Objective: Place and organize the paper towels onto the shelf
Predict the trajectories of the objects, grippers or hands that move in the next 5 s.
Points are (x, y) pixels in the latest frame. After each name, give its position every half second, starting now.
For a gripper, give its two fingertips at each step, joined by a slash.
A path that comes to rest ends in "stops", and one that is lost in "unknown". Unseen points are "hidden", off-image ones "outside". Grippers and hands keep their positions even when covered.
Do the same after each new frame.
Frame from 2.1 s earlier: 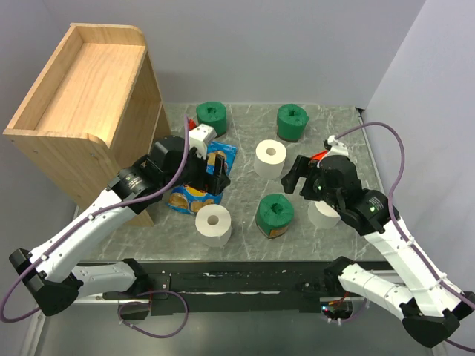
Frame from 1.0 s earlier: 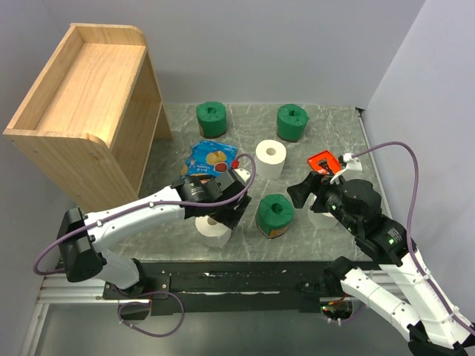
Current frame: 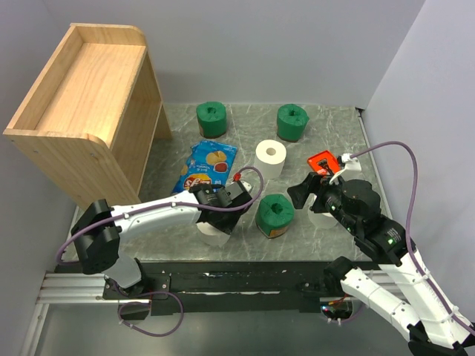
white paper roll: (214, 225) (198, 167) (172, 94) (124, 57) (95, 46) (92, 45) (96, 43) (97, 41) (95, 40) stops
robot's left gripper: (218, 223)/(228, 229) (226, 180)/(237, 186) (186, 96)/(201, 100) (135, 52)/(152, 54) (114, 47)/(131, 48) (111, 46)/(128, 48) (105, 38)/(134, 40) (97, 29)/(128, 31) (125, 39)/(161, 45) (221, 126)/(245, 146) (217, 164)/(240, 183)
robot's right gripper: (289, 188)/(312, 189) (288, 188)/(312, 188) (288, 188)/(311, 188) (287, 190)/(310, 189) (288, 190)/(311, 189) (288, 190)/(311, 188) (287, 189)/(310, 187) (287, 189)/(310, 187) (285, 186)/(308, 185) (297, 185)/(319, 189) (316, 188)/(335, 196)

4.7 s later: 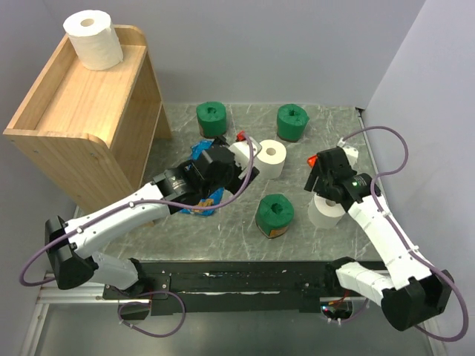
white paper roll: (325, 210) (327, 209) (327, 206) (293, 162) (269, 165) (248, 174) (240, 189) (239, 195) stops
robot's left gripper: (225, 156)/(246, 177) (208, 160)/(233, 178) (206, 159)/(232, 175) (199, 158)/(226, 174) (192, 154)/(220, 169) (192, 155)/(220, 170) (192, 155)/(220, 170) (200, 155)/(228, 169) (230, 166)/(253, 179) (248, 178)/(268, 188) (243, 184)/(262, 193)
robot's right gripper: (311, 186)/(332, 194) (314, 192)/(332, 200) (315, 195)/(326, 199) (281, 156)/(293, 156) (239, 170)/(250, 167) (232, 178)/(243, 175) (225, 190)/(236, 186) (230, 188)/(247, 184) (282, 183)/(300, 183) (292, 188)/(310, 189) (294, 188)/(312, 188)

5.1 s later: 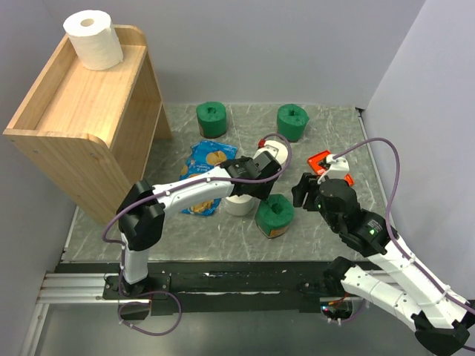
white paper roll: (239, 196) (239, 196) (237, 190) (227, 153) (178, 94) (129, 53) (102, 57) (90, 62) (85, 67) stops
robot's left gripper: (243, 185)/(262, 193) (239, 190)/(257, 198) (240, 192)/(250, 197) (233, 155)/(244, 160) (187, 92)/(201, 95) (142, 48)/(158, 48) (117, 51)/(132, 50) (104, 56)/(124, 55) (100, 50)/(131, 49) (187, 86)/(221, 96) (215, 165)/(237, 182)
robot's right gripper: (294, 188)/(312, 188) (293, 188)/(311, 188) (294, 188)/(312, 188) (292, 189)/(311, 189) (290, 189)/(308, 189) (287, 190)/(306, 189) (286, 191)/(304, 190) (285, 191)/(304, 190) (283, 191)/(302, 190) (284, 171)/(303, 172) (283, 151)/(302, 155)

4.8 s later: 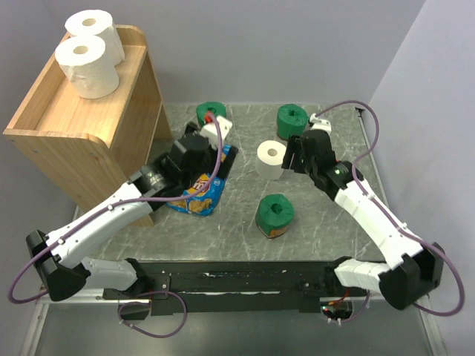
white paper roll: (272, 159) (272, 159) (272, 159) (263, 170) (251, 184) (241, 194) (240, 194) (240, 194) (240, 194) (236, 194) (223, 165)
robot's left gripper: (203, 143)/(229, 158) (221, 166)/(242, 184) (219, 164)/(242, 181) (217, 162)/(240, 179) (217, 162)/(240, 179) (228, 174)/(250, 193) (243, 181)/(262, 195) (242, 183)/(258, 193) (240, 188)/(256, 197) (242, 191)/(252, 197) (235, 169)/(246, 175)
robot's right gripper: (285, 158)/(305, 161) (278, 149)/(295, 153) (276, 154)/(291, 157) (274, 159)/(284, 160) (245, 186)/(255, 185) (254, 173)/(276, 173) (286, 176)/(306, 179) (291, 179)/(312, 182) stops

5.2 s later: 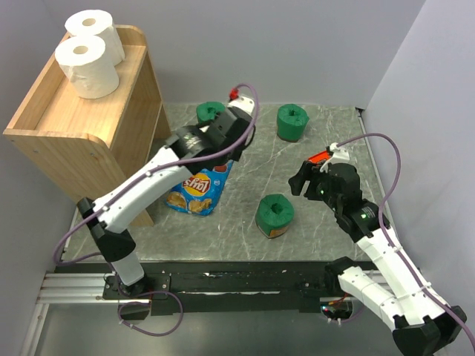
white paper roll: (215, 141) (177, 122) (150, 109) (120, 95) (99, 95) (87, 98) (83, 98) (84, 98) (79, 99) (69, 101) (67, 102)
robot's left gripper: (223, 142)/(236, 147) (189, 123)/(204, 127) (164, 105)/(182, 108) (128, 92)/(148, 93) (112, 92)/(132, 91) (98, 91)/(119, 89) (76, 85)/(105, 81) (103, 78)/(128, 78) (108, 87)/(129, 86) (101, 95)/(122, 94) (106, 92)/(137, 90)
robot's right gripper: (291, 180)/(311, 182) (289, 181)/(309, 183) (286, 182)/(306, 184) (284, 182)/(304, 183) (282, 183)/(302, 184) (284, 181)/(304, 183) (284, 182)/(305, 184) (285, 183)/(305, 184) (285, 183)/(304, 184) (283, 184)/(302, 185) (282, 185)/(301, 186)

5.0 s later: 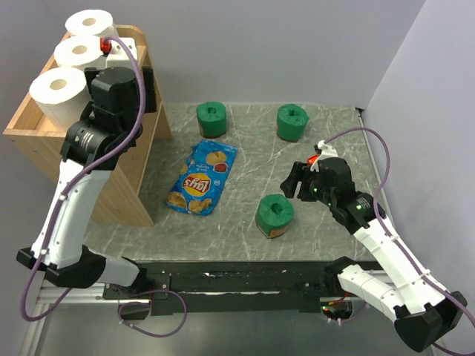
green wrapped paper roll: (275, 215) (275, 215) (275, 215) (275, 215) (273, 215) (266, 209) (259, 203) (258, 203) (258, 203) (255, 200) (239, 156)
robot's left gripper: (109, 91)/(142, 90) (193, 112)/(223, 124) (248, 176)/(270, 187) (258, 196)/(278, 205) (261, 204)/(273, 210) (251, 196)/(261, 200) (237, 183)/(259, 191) (260, 190)/(278, 202) (260, 199)/(275, 209) (261, 201)/(270, 207) (254, 167)/(263, 173)
robot's right gripper: (282, 185)/(300, 187) (286, 191)/(305, 196) (300, 192)/(319, 201) (311, 191)/(329, 202) (310, 190)/(328, 200) (305, 191)/(323, 199) (301, 193)/(319, 200) (310, 191)/(328, 199) stops

